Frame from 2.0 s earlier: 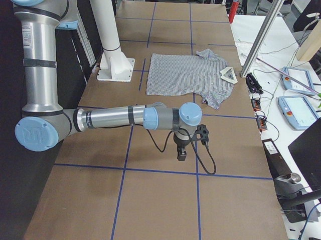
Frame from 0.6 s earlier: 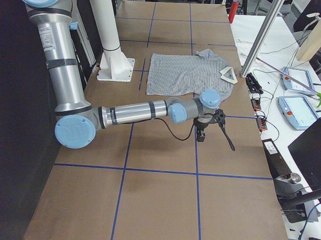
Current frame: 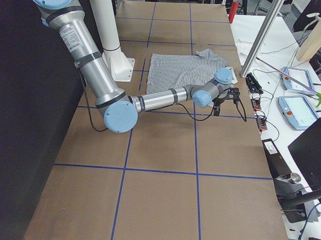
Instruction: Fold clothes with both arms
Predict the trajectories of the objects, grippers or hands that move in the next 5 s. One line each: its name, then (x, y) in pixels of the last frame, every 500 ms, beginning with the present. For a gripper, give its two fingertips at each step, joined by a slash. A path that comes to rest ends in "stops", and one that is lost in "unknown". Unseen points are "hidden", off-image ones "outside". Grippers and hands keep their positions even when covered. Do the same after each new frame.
robot's left gripper: (187, 0)/(183, 3) (186, 0)/(183, 3) (187, 0)/(183, 3) outside/(183, 2) (187, 0)/(183, 3) (187, 0)/(183, 3) outside/(183, 2) outside/(183, 2) (188, 1)/(184, 3) (192, 10)/(188, 12) (201, 32)/(199, 36)
robot's right gripper: (219, 98)/(218, 109) (221, 100)/(219, 108) (220, 104)/(218, 111) (218, 107)/(217, 111) (217, 107)/(216, 111) (217, 107)/(217, 107) (215, 93)/(215, 93) (216, 83)/(216, 83) (218, 83)/(218, 84) (219, 78)/(218, 84) (216, 72)/(215, 82)

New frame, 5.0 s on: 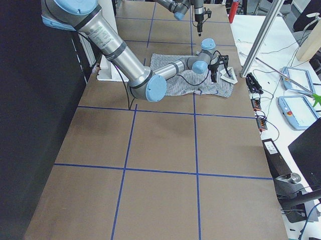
robot's left gripper: (201, 32)/(199, 36) (207, 43)/(206, 47) (210, 44)/(210, 48) (211, 46)/(211, 50) (210, 48)/(210, 51) (209, 49)/(209, 52) (211, 50)/(211, 51) (211, 56)/(211, 56) (208, 62)/(208, 62) (209, 62)/(209, 63) (205, 56)/(205, 59)
robot's right gripper: (216, 72)/(216, 82) (211, 73)/(210, 84) (209, 74)/(208, 85) (208, 74)/(208, 85) (208, 74)/(207, 85) (208, 74)/(207, 85) (208, 74)/(207, 85) (208, 74)/(207, 85) (208, 75)/(207, 86) (207, 75)/(206, 86) (198, 72)/(196, 82)

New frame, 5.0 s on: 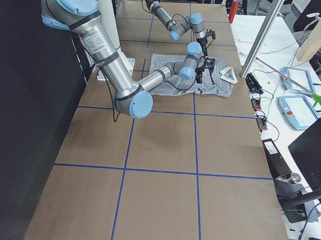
robot's left gripper: (205, 56)/(205, 59) (197, 52)/(197, 54) (195, 50)/(195, 52) (194, 50)/(195, 52) (193, 51)/(194, 53) (193, 51)/(194, 53) (187, 49)/(188, 51) (169, 47)/(170, 49) (159, 50)/(159, 53) (156, 52)/(156, 55) (154, 53)/(154, 56)
robot's right gripper: (199, 72)/(196, 82) (175, 70)/(170, 80) (158, 81)/(151, 89) (152, 87)/(146, 93) (151, 90)/(145, 96) (149, 93)/(147, 94) (148, 90)/(148, 90) stops

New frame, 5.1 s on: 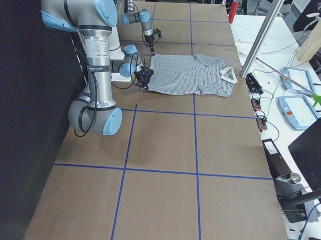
striped polo shirt: (191, 75) (186, 75) (182, 74) (177, 74) (182, 75) (188, 76) (193, 77) (195, 77) stops
robot's left gripper: (154, 54)/(154, 56) (154, 55)/(154, 55) (152, 51)/(152, 51) (143, 46)/(143, 46) (150, 46)/(150, 46) (180, 48)/(180, 48) (199, 47)/(199, 47) (204, 50)/(204, 50) (206, 51)/(206, 51) stops
robot's right gripper: (148, 89)/(147, 89) (148, 89)/(147, 89) (145, 88)/(145, 88) (134, 84)/(134, 84) (145, 78)/(145, 78) (175, 79)/(175, 80) (198, 85)/(198, 85) (208, 89)/(208, 89) (212, 93)/(212, 93) (212, 93)/(212, 94) (211, 89)/(211, 89)

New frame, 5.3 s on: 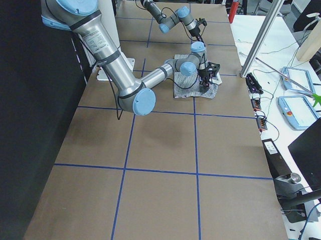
robot's right gripper: (208, 86)/(208, 87) (206, 83)/(206, 84) (208, 86)/(208, 87) (212, 89)/(211, 89) (211, 92)/(211, 92) (211, 93)/(211, 93) (212, 91)/(210, 95) (205, 88)/(202, 93) (186, 88)/(182, 94) (181, 91)/(176, 97) (179, 93)/(175, 98)

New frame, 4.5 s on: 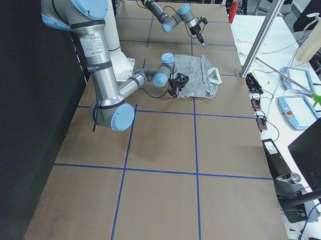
striped polo shirt: (196, 77) (196, 77) (194, 78) (189, 79) (164, 85) (157, 87) stops
robot's left gripper: (205, 47)/(205, 48) (205, 47)/(205, 48) (205, 47)/(205, 48) (205, 47)/(205, 48) (201, 46)/(202, 46) (192, 45)/(192, 45) (177, 53)/(178, 54) (167, 58)/(168, 60) (161, 61)/(162, 63) stops
robot's right gripper: (180, 91)/(176, 97) (179, 93)/(175, 98) (177, 97)/(177, 97) (163, 94)/(163, 94) (131, 87)/(131, 88) (125, 79)/(121, 84) (140, 73)/(133, 82) (145, 73)/(137, 82) stops

